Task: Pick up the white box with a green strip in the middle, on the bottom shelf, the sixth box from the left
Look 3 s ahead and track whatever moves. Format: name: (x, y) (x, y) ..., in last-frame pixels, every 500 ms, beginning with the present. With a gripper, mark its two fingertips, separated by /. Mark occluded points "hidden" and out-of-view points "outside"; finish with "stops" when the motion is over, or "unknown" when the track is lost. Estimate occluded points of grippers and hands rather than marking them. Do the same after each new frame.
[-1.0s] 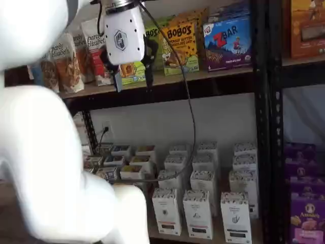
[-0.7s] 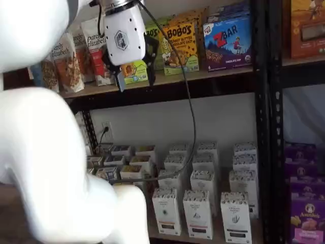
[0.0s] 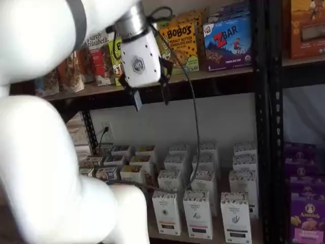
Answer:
gripper: (139, 105)/(166, 99) (156, 138)/(181, 135) (170, 159)/(193, 156) (178, 169)/(200, 167) (183, 178)/(204, 176) (192, 187)/(213, 185) (204, 191)/(224, 190)

